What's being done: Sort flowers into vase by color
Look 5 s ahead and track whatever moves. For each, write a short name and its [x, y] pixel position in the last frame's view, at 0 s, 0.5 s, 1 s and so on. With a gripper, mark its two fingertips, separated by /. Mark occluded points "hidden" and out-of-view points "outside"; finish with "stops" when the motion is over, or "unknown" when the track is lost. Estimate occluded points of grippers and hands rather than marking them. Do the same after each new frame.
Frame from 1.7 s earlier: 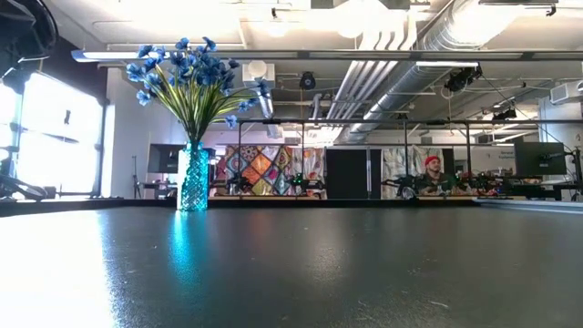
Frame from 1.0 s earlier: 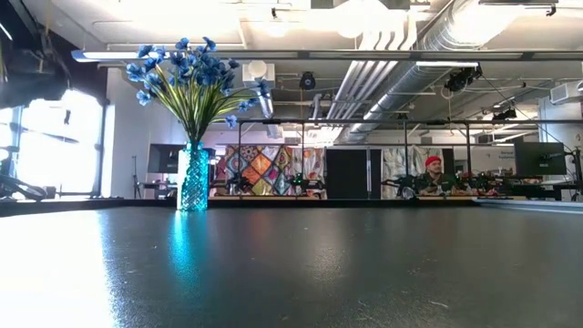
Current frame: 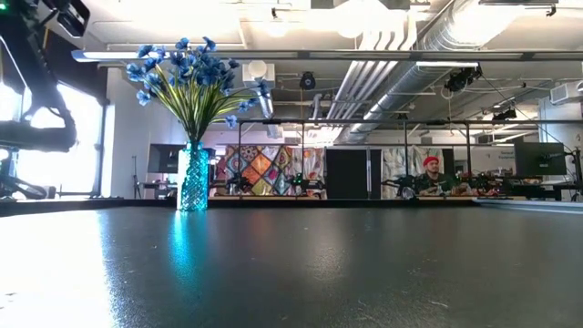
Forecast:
left gripper: outside outside outside outside outside outside [136, 46]/[136, 53] [139, 55]/[139, 61] [143, 68]/[143, 75] [146, 75]/[146, 82] [146, 74]/[146, 80]
right gripper: outside outside outside outside outside outside [450, 50]/[449, 57] [458, 45]/[457, 52] [464, 46]/[463, 53] [465, 44]/[464, 51] [472, 31]/[472, 38]

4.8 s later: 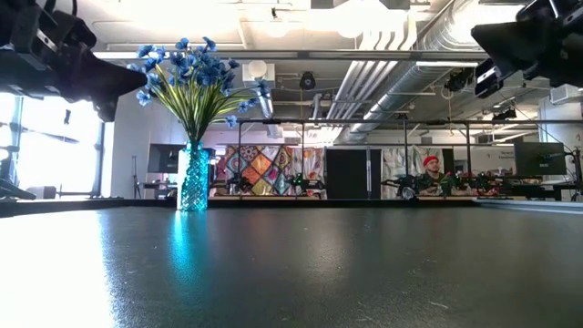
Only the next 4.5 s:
right gripper: [473, 27]/[472, 35] [472, 36]/[471, 43] [468, 37]/[467, 44] [465, 41]/[464, 48] [463, 54]/[462, 61] [462, 65]/[461, 72] stops

